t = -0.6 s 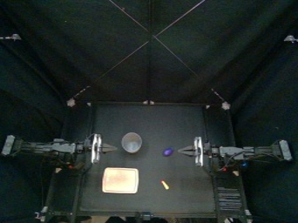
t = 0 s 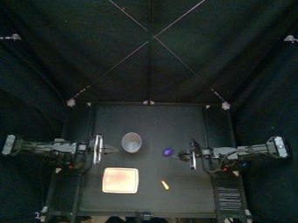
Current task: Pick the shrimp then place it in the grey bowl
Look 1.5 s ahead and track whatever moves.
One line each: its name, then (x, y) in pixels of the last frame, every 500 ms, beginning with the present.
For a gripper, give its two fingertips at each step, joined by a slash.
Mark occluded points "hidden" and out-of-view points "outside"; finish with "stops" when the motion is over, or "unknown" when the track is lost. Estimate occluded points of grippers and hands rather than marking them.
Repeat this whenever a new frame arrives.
right gripper: (174, 158)/(174, 155) (178, 177)/(175, 169) (173, 183)/(177, 174) (170, 187)/(177, 177)

